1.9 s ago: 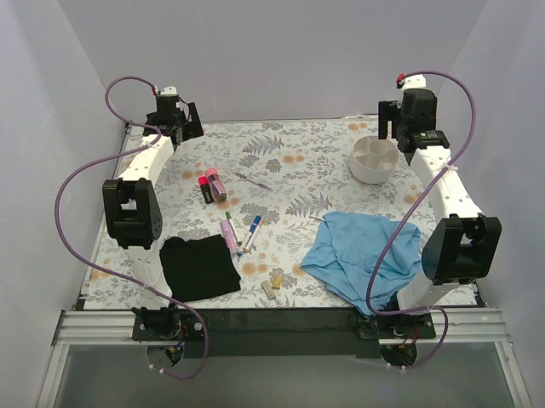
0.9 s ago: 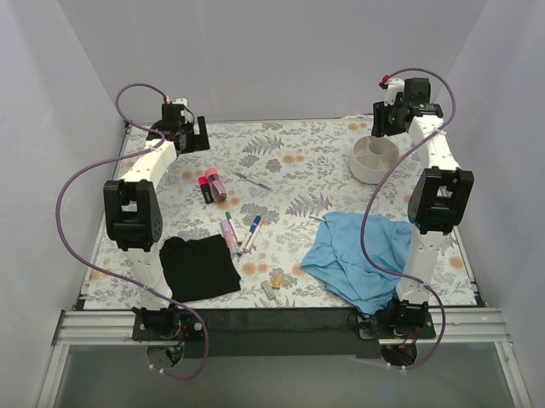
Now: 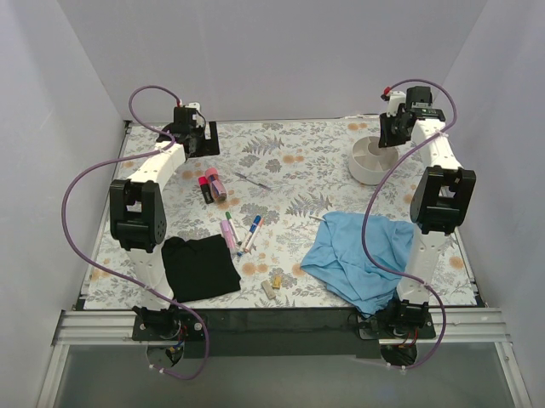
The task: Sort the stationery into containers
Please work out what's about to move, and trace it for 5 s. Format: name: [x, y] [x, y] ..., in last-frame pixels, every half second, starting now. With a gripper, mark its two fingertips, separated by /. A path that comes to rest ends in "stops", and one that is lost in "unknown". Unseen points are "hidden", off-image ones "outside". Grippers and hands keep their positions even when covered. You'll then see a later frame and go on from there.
white round divided organizer: [373, 161] [356, 161] [308, 173] [300, 175] stops
clear tube with pink cap: [215, 184] [215, 184] [215, 184] [215, 184] [215, 184] [216, 185] [219, 185] [221, 184] [226, 166] [231, 158] [242, 152]
robot's left gripper: [188, 153]/[216, 150] [188, 154]/[216, 151] [189, 165]/[216, 163] [194, 168]/[217, 166] [201, 166]/[222, 163] [205, 173]/[223, 170] [207, 176]/[224, 174] [216, 174]/[228, 173] [216, 171]/[228, 171] [221, 141]/[234, 141] [226, 143]/[238, 143]
robot's right gripper: [380, 146]/[383, 145] [365, 148]/[365, 148] [312, 157]/[312, 157] [300, 159]/[317, 150] [303, 143]/[321, 132] [309, 141]/[327, 131] [312, 143]/[330, 134] [315, 144]/[333, 135] [317, 144]/[335, 135] [324, 153]/[343, 144] [328, 155]/[348, 146]

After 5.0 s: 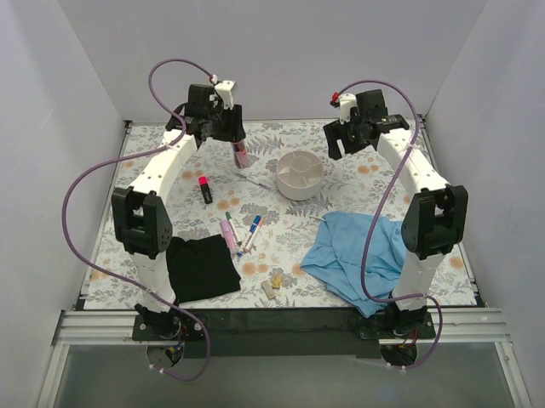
clear tube with pink cap: [240, 152] [266, 148] [286, 146] [297, 150] [300, 152] [300, 159] [300, 164] [300, 165] [298, 170] stops
robot's left gripper: [233, 133]/[245, 135] [263, 122]/[274, 129] [286, 126]/[296, 135] [297, 128]/[307, 137] [300, 131]/[310, 140] [302, 133]/[312, 142] [298, 141]/[308, 149] [297, 141]/[308, 149] [294, 147]/[308, 157] [295, 120]/[313, 131] [222, 132]/[235, 134]
robot's right gripper: [330, 155]/[350, 145] [349, 150]/[371, 146] [355, 160]/[377, 159] [357, 161]/[378, 160] [359, 161]/[381, 161] [362, 161]/[383, 161] [362, 162]/[383, 162] [362, 162]/[383, 162] [362, 164]/[383, 164] [363, 165]/[384, 165] [356, 162]/[375, 162]

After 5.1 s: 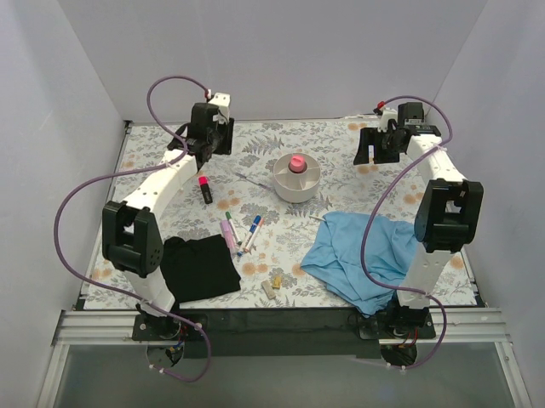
black highlighter with pink cap: [205, 190] [205, 190] [205, 190] [205, 190] [205, 190] [215, 175] [241, 148] [267, 139] [282, 145] [284, 153] [284, 155]
robot's left gripper: [217, 142]/[229, 144] [195, 175]/[212, 177] [196, 177]/[212, 178] [198, 180]/[212, 180] [200, 182]/[211, 182] [204, 180]/[212, 180] [226, 136]/[234, 136] [262, 129]/[269, 133] [279, 133]/[285, 137] [283, 135]/[289, 140] [284, 142]/[290, 146]
robot's right gripper: [354, 162]/[373, 161] [351, 163]/[370, 162] [351, 163]/[370, 162] [352, 164]/[371, 163] [352, 165]/[371, 164] [353, 165]/[372, 164] [356, 166]/[376, 164] [362, 170]/[384, 166] [364, 176]/[386, 171] stops

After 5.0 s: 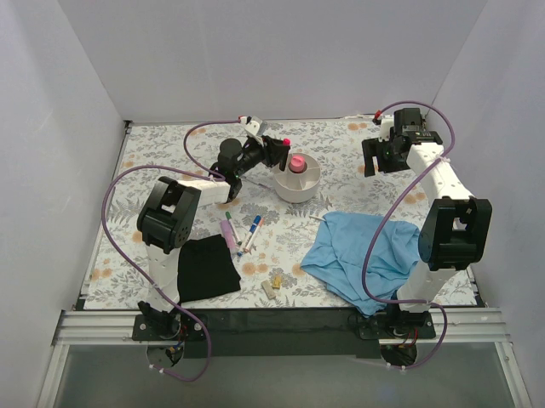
lilac highlighter: [227, 235] [227, 235] [227, 235] [227, 235] [227, 235] [226, 235] [225, 234] [226, 220] [230, 178] [251, 147] [276, 147]
robot's left gripper: [284, 142]/[290, 146] [280, 140]/[292, 148] [220, 124]/[240, 126] [211, 221]/[227, 219] [216, 226]/[230, 224] [220, 228]/[229, 227] [221, 225]/[228, 225] [222, 224]/[229, 223] [220, 171]/[227, 171] [250, 129]/[256, 131] [283, 132]/[288, 136]
robot's right gripper: [366, 174]/[389, 170] [366, 174]/[388, 170] [354, 179]/[375, 177] [346, 184]/[365, 183] [341, 188]/[360, 186] [338, 188]/[356, 185] [314, 186]/[331, 177] [314, 184]/[331, 175] [317, 182]/[334, 173] [321, 177]/[339, 168] [322, 177]/[341, 167]

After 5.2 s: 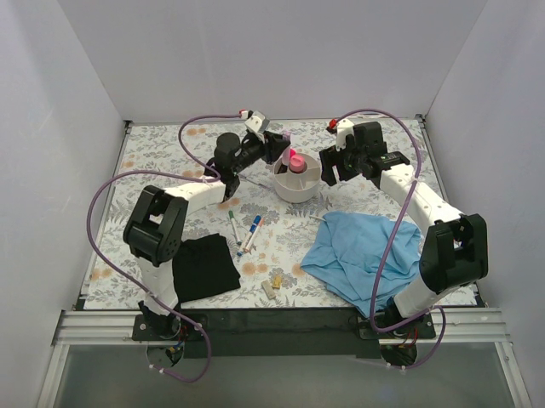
lilac highlighter: [286, 149] hidden hidden hidden hidden hidden hidden [284, 162] stops
white marker with blue cap: [249, 235] [249, 235] [249, 235] [249, 235] [249, 235] [248, 235] [247, 235] [244, 234] [238, 231] stops
white marker with orange cap: [255, 235] [255, 235] [255, 235] [255, 235] [255, 235] [254, 235] [253, 235] [249, 234] [243, 232] stops
robot's left gripper: [284, 137]/[289, 141] [284, 139]/[289, 143] [277, 139]/[294, 150] [210, 112]/[236, 116] [203, 194]/[216, 193] [187, 206]/[202, 202] [164, 203]/[180, 197] [169, 213]/[185, 207] [173, 215]/[189, 210] stops
robot's right gripper: [323, 177]/[341, 167] [323, 177]/[342, 167] [323, 176]/[342, 167] [307, 173]/[325, 158] [280, 191]/[298, 180] [244, 214]/[258, 211] [254, 228]/[264, 229] [255, 231]/[262, 232] [240, 212]/[250, 213] [240, 217]/[249, 218] [238, 217]/[245, 217]

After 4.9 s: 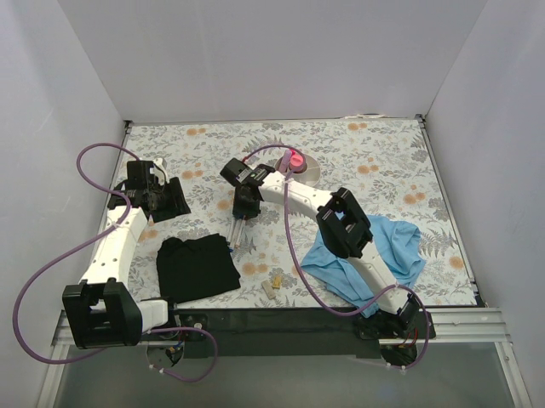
white marker with blue cap: [236, 230] [247, 231] [259, 231] [269, 231] [269, 231] [268, 231] [271, 231] [270, 229] [276, 185] [308, 145] [317, 136]
white marker with orange cap: [241, 231] [251, 230] [263, 229] [272, 229] [272, 229] [272, 229] [276, 228] stops
robot's left gripper: [175, 215]/[190, 211] [176, 216]/[191, 211] [177, 214]/[192, 208] [180, 211]/[194, 206] [181, 211]/[195, 206] [181, 214]/[196, 209] [183, 215]/[197, 209] [183, 215]/[197, 209] [183, 204]/[197, 199] [193, 178]/[207, 176] [198, 171]/[211, 172]
robot's right gripper: [239, 217]/[246, 218] [240, 217]/[247, 217] [254, 217]/[261, 215] [256, 223]/[271, 215] [254, 219]/[261, 214] [252, 222]/[261, 217] [257, 220]/[266, 215] [263, 215]/[263, 215] [267, 152]/[267, 152] [309, 122]/[309, 122] [319, 116]/[319, 116]

